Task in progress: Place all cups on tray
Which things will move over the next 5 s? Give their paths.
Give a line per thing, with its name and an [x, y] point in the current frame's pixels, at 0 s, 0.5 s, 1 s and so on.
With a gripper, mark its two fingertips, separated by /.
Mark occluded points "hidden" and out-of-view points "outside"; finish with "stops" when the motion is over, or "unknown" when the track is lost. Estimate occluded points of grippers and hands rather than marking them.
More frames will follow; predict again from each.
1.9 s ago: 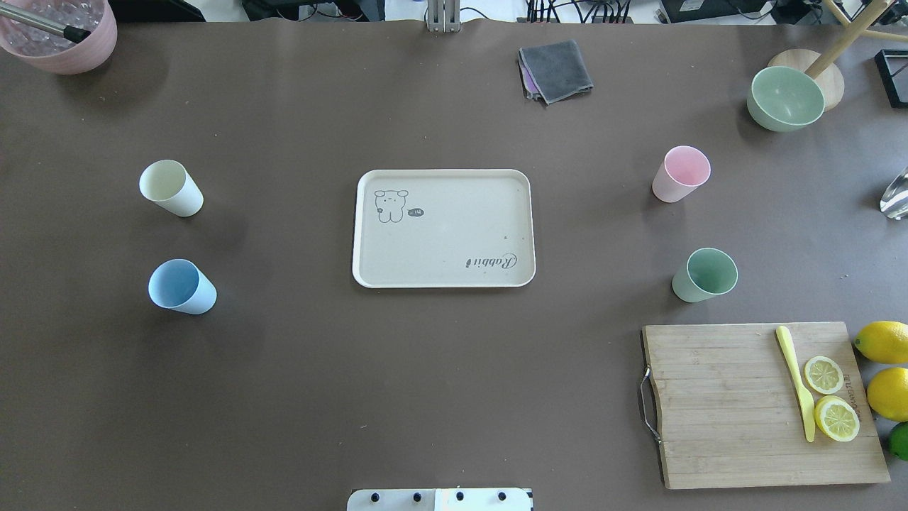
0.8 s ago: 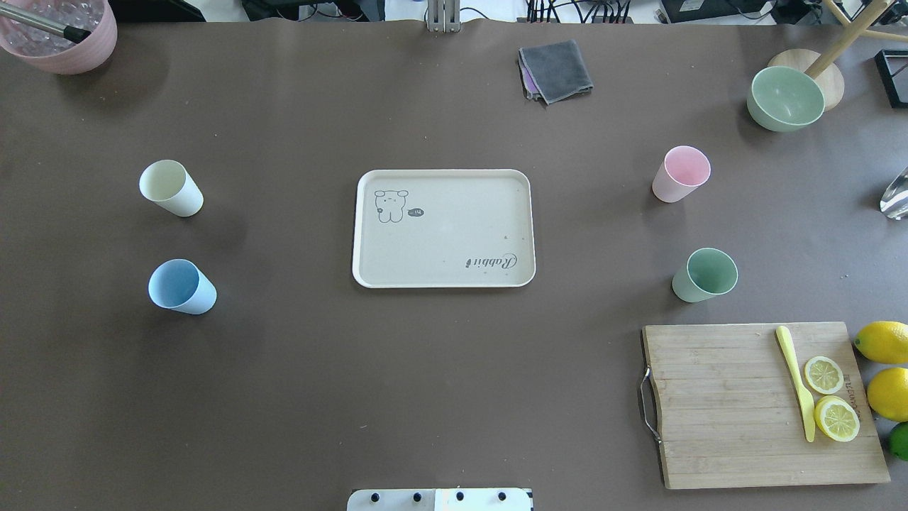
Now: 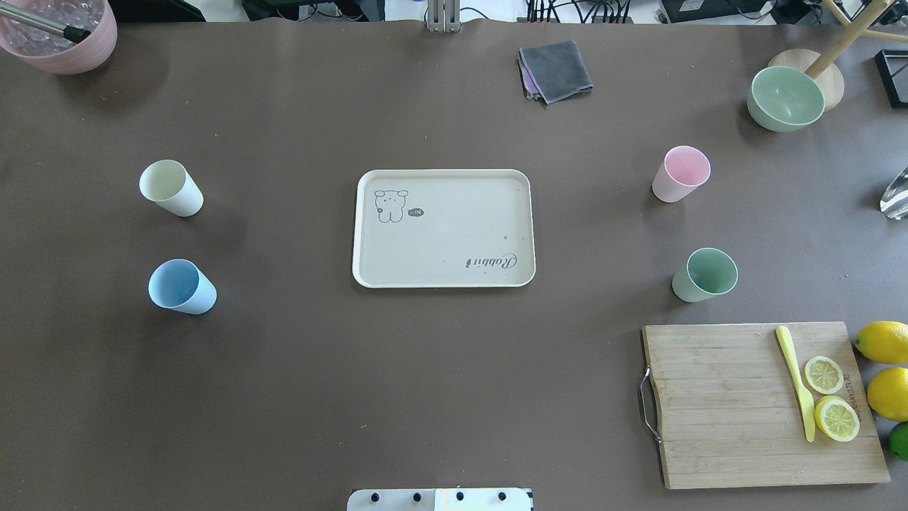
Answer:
green cup: [705, 275] [705, 275] [705, 275] [705, 275] [705, 275] [705, 275] [705, 275] [703, 275] [698, 274] [690, 267] [676, 233]
robot's right gripper: outside outside outside outside [867, 177]/outside [769, 211]/[820, 209] [741, 248]/[792, 247] [721, 266]/[773, 266] [705, 271]/[753, 271] [699, 264]/[709, 265] [695, 236]/[697, 236]

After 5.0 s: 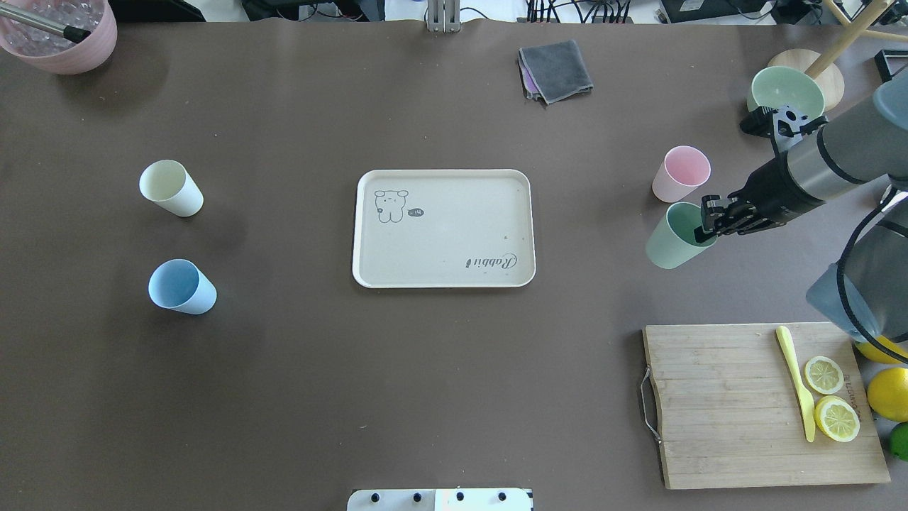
green cup: [680, 236] [629, 196] [584, 182] [539, 172] [514, 181] [499, 198] [487, 215] [496, 228] [506, 235] stops
blue cup: [182, 287] [182, 287] [182, 287] [182, 287] [199, 276] [223, 260] [254, 240] [299, 211] [318, 202] [349, 217] [371, 231]
robot's left gripper: outside [26, 167]/[69, 158] [90, 233]/[134, 229] [133, 274]/[174, 276] [150, 286]/[177, 287] [180, 278]/[181, 278] [235, 242]/[236, 242] [280, 214]/[281, 214] [295, 205]/[297, 204] [322, 220]/[324, 220] [355, 235]/[357, 235]
robot's right gripper: [697, 238]/[699, 238] [650, 199]/[652, 199] [592, 183]/[594, 183] [556, 176]/[558, 177] [533, 179]/[535, 179] [518, 197]/[520, 197] [507, 217]/[509, 217] [515, 230]/[517, 230] [524, 232]/[529, 233] [508, 206]/[542, 211] [551, 141]/[608, 151]

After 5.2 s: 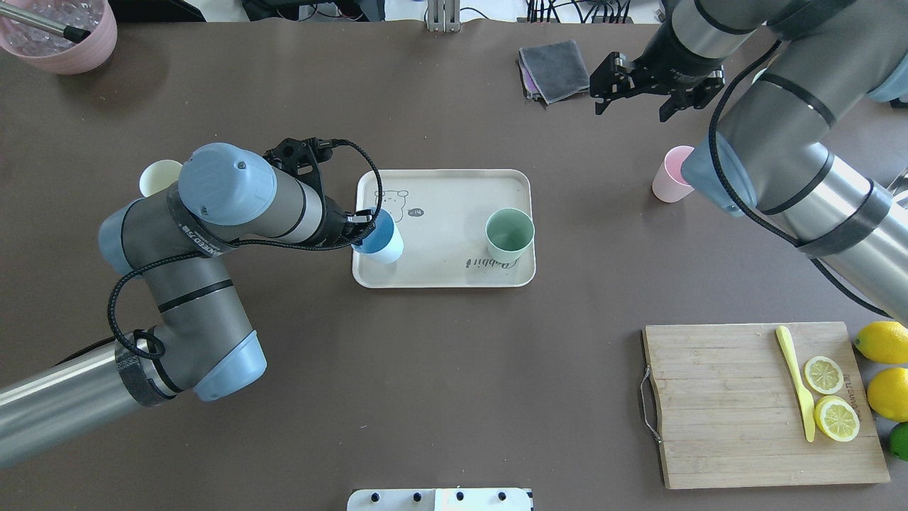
pink cup: [681, 173] [681, 173] [681, 173] [681, 173] [679, 172] [674, 171] [630, 161] [573, 150] [547, 144] [536, 137] [533, 129]
robot's left gripper: [357, 239]/[358, 239] [356, 242]/[371, 240] [345, 228]/[394, 217] [337, 206]/[391, 195] [331, 204]/[386, 192] [300, 177]/[355, 164] [205, 151]/[260, 152] [116, 163]/[168, 173] [95, 165]/[145, 173] [104, 166]/[153, 173] [135, 183]/[177, 188]
robot's right gripper: [598, 111]/[657, 117] [666, 93]/[724, 96] [690, 111]/[745, 113] [690, 151]/[740, 152] [687, 179]/[723, 178] [692, 176]/[696, 176] [658, 149]/[660, 149] [592, 149]/[593, 149] [563, 151]/[565, 151] [555, 140]/[557, 140] [557, 130]/[558, 130]

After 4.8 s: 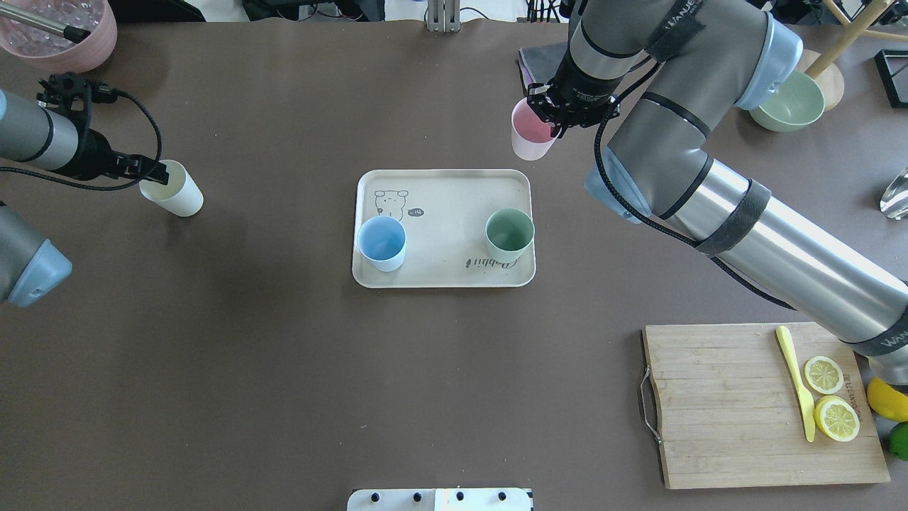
pink cup: [535, 129] [531, 128] [513, 152] [500, 175] stops
cream cup: [172, 187] [176, 189] [207, 153] [252, 115] [286, 116] [339, 134] [380, 158] [406, 187] stops
robot's left gripper: [120, 174]/[167, 180] [156, 196]/[176, 198] [190, 155]/[192, 155] [237, 119]/[239, 119] [270, 120]/[272, 120] [320, 139]/[322, 138] [369, 166]/[371, 166] [391, 190]/[394, 190] [372, 175]/[417, 175] [314, 131]/[367, 135] [145, 77]/[199, 91]
robot's right gripper: [556, 132]/[557, 132] [554, 127]/[556, 127] [534, 155]/[536, 155] [521, 177]/[522, 177] [512, 177]/[521, 178] [505, 132]/[547, 138] [545, 84]/[600, 96] [572, 74]/[626, 85] [588, 68]/[642, 77] [662, 71]/[716, 69] [785, 88]/[840, 78]

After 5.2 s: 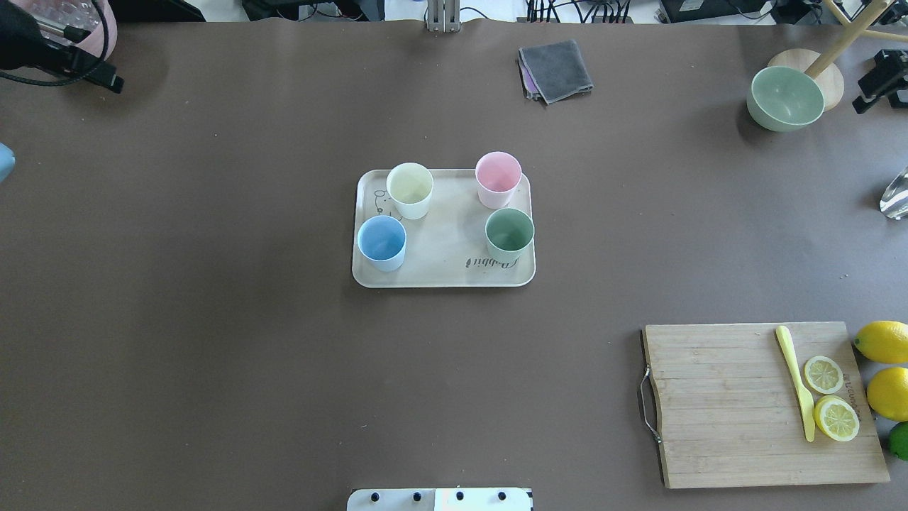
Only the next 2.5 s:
robot's left gripper: [66, 72]/[120, 86] outside outside outside stops
robot's right gripper: [856, 108]/outside outside outside outside stops

